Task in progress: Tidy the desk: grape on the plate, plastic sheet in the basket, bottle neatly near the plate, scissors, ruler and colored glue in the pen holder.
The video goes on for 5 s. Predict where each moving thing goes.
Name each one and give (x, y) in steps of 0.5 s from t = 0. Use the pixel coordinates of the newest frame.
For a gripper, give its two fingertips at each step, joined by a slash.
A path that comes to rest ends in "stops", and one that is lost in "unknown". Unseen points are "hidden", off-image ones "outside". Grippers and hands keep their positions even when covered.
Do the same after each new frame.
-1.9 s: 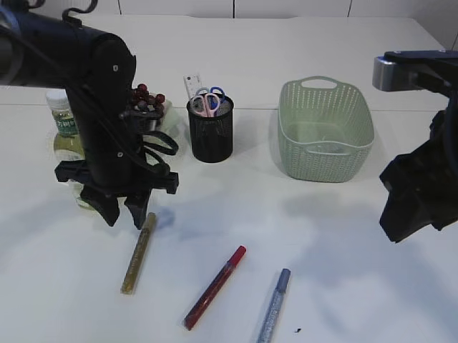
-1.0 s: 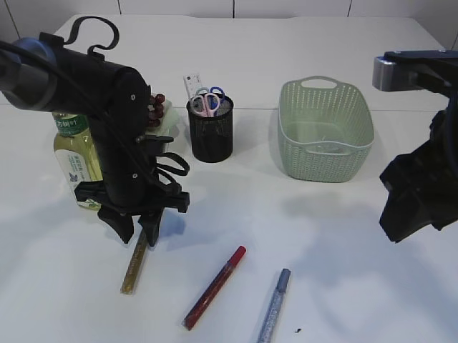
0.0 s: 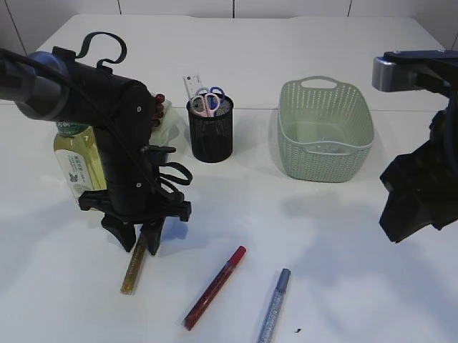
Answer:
gold glitter glue pen: (139, 253) (140, 254) (142, 254) (143, 256) (141, 256) (145, 223) (166, 163) (188, 102) (197, 79) (200, 78) (203, 78)
robot's left gripper: (133, 246)/(153, 248) (134, 248)/(153, 249) (139, 247)/(150, 248) (142, 247)/(147, 248) (141, 253)/(147, 254) (129, 241)/(135, 243) (142, 176)/(148, 177) (185, 99)/(190, 99) (201, 59)/(206, 60) (208, 62)/(212, 62) (206, 72)/(211, 72)

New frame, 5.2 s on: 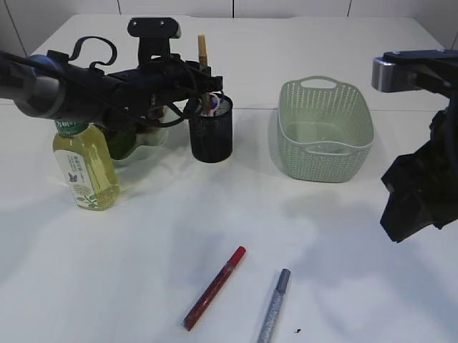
gold glitter glue pen: (205, 77) (207, 93) (209, 109) (211, 121) (211, 121) hidden hidden hidden (211, 121) stops
robot's left gripper: (203, 72)/(208, 72) (202, 72)/(209, 72) (200, 73)/(210, 74) (182, 55)/(195, 57) (176, 158)/(190, 163) (203, 204)/(221, 211) (217, 249)/(233, 258) (208, 273)/(224, 283) (205, 280)/(220, 290) (211, 277)/(226, 286) (209, 271)/(227, 282)
robot's right gripper: (394, 232)/(430, 220) (394, 232)/(430, 220) (393, 232)/(429, 219) (388, 227)/(425, 216) (382, 224)/(419, 215) (385, 229)/(422, 219) (389, 228)/(426, 217) stops

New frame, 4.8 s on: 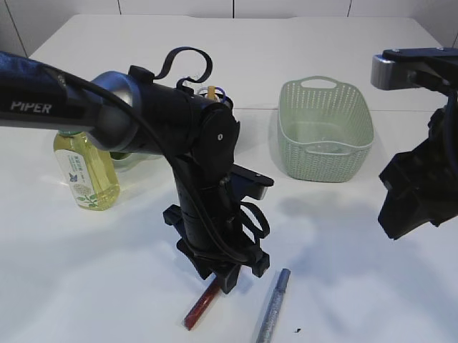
red glitter glue pen: (215, 288) (215, 288) (215, 288) (215, 288) (215, 288) (215, 288) (215, 288) (215, 288) (214, 287) (212, 268) (204, 233)
robot's left gripper: (212, 273)/(230, 284) (205, 268)/(224, 278) (209, 271)/(227, 281) (209, 273)/(227, 283) (209, 273)/(227, 283) (208, 278)/(226, 288) (210, 278)/(227, 287) (210, 280)/(225, 289) (215, 284)/(219, 286) (213, 270)/(216, 272) (201, 244)/(205, 246)

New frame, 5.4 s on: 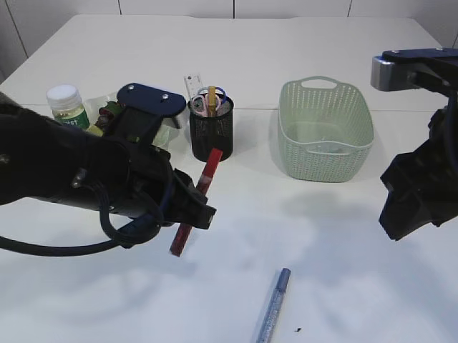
red glitter glue pen: (196, 202) (198, 129) (199, 55) (199, 49) (199, 65) (199, 82) (199, 76) (199, 79) (199, 100) (200, 120) hidden
robot's left gripper: (197, 204)/(201, 206) (188, 87)/(191, 87) (196, 37)/(200, 37) (203, 66)/(206, 66) (202, 75)/(205, 75) (199, 81)/(202, 82) (199, 75)/(202, 75) (199, 75)/(204, 75) (195, 75)/(207, 77) (184, 60)/(197, 62) (193, 108)/(209, 113)

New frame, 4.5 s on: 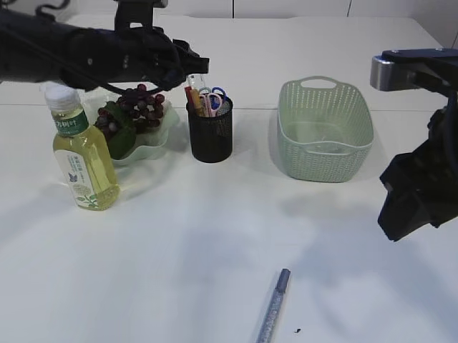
robot's left gripper: (183, 60)/(197, 61) (194, 112)/(210, 117) (159, 181)/(177, 188) (117, 162)/(136, 170) (20, 86)/(41, 95) outside outside stops
robot's right gripper: (391, 231)/(427, 218) (386, 232)/(422, 220) (363, 235)/(400, 229) (320, 217)/(361, 219) (284, 254)/(324, 265) (274, 277)/(312, 290) (270, 300)/(307, 311) (264, 302)/(300, 312) (263, 302)/(299, 313) stops

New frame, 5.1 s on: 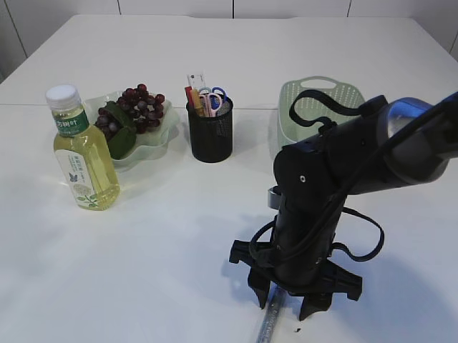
silver glitter glue pen: (273, 312) (277, 312) (280, 313) (278, 308) (276, 302) (260, 253) (235, 172) (220, 111) (212, 64) (214, 56) (220, 60)
robot's right gripper: (263, 306)/(299, 317) (269, 308)/(292, 315) (276, 310)/(285, 313) (279, 316)/(287, 316) (278, 323)/(285, 321) (243, 246)/(249, 243) (231, 179)/(237, 176) (205, 98)/(211, 96) (207, 47)/(212, 45) (205, 49)/(210, 47) (217, 51)/(223, 49)

